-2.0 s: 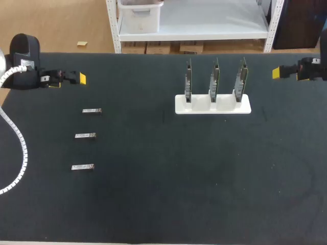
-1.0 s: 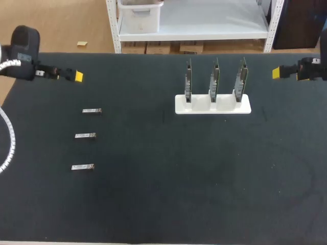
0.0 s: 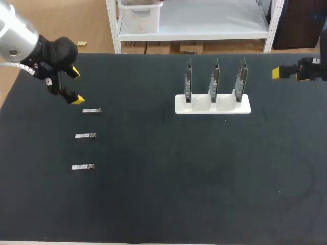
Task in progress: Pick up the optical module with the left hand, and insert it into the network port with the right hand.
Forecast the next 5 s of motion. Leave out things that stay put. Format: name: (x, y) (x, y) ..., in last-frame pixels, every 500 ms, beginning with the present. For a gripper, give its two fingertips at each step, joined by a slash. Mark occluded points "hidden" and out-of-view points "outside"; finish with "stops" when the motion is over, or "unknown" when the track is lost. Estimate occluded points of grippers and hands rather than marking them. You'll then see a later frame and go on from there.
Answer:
silver optical module: (92, 111) (92, 111) (92, 111) (92, 111) (92, 111) (92, 112) (89, 94) (83, 64) (78, 21) (109, 16) (144, 17)
robot's left gripper: (77, 78)/(81, 101) (82, 88)/(83, 110) (84, 95)/(83, 117) (86, 100)/(85, 122) (86, 104)/(84, 126) (86, 110)/(86, 121) (86, 113)/(86, 116) (80, 75)/(81, 77) (73, 29)/(75, 31) (105, 24)/(108, 26) (142, 26)/(143, 28)

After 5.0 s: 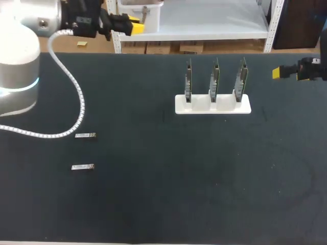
silver optical module: (144, 17) (168, 25) (184, 31) (188, 35) (190, 40) (191, 45) (190, 47) (190, 50) stops
robot's left gripper: (142, 26)/(143, 28) (168, 34)/(169, 36) (184, 39)/(184, 41) (187, 44)/(187, 46) (191, 49)/(191, 52) (191, 54)/(192, 56) (191, 55)/(191, 57) (189, 57)/(190, 58) stops
robot's right gripper: (275, 76)/(297, 77) (275, 76)/(297, 77) (275, 76)/(297, 77) (275, 76)/(297, 77) (275, 76)/(297, 77) (275, 76)/(297, 77) (275, 76)/(297, 77) (275, 76)/(297, 77) (275, 76)/(297, 77) (270, 59)/(291, 52) (244, 44)/(258, 28)

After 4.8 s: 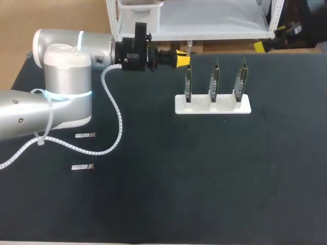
robot's right gripper: (256, 47)/(274, 34) (227, 47)/(236, 30) (214, 48)/(215, 34) (207, 50)/(202, 38) (198, 49)/(194, 37) (192, 51)/(188, 38) (190, 52)/(185, 40) (189, 51)/(185, 38) (189, 48)/(186, 40) (188, 45)/(188, 43) (189, 44)/(189, 42)

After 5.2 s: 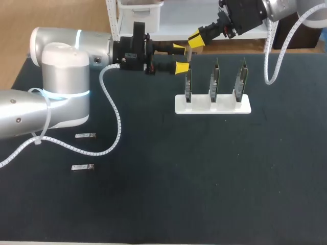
robot's left gripper: (184, 52)/(187, 67) (180, 56)/(182, 72) (179, 59)/(180, 76) (177, 62)/(178, 79) (179, 66)/(179, 83) stops

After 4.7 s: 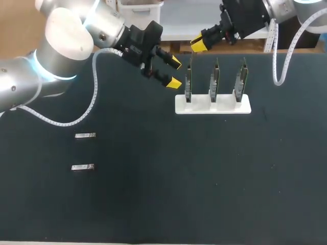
robot's right gripper: (193, 48)/(192, 45) (189, 49)/(188, 47) stops

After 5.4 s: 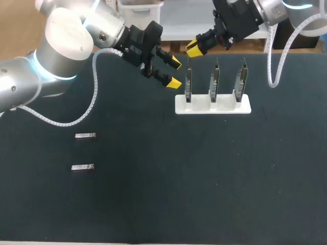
silver optical module: (190, 60) (190, 61) (189, 64) (189, 70) (189, 71) stops
robot's right gripper: (189, 53)/(188, 50) (189, 55)/(188, 52) (188, 56)/(188, 54) (188, 58)/(187, 48) (192, 56)/(191, 47) (189, 57)/(189, 57) (187, 58)/(187, 58) (186, 60)/(186, 60) stops

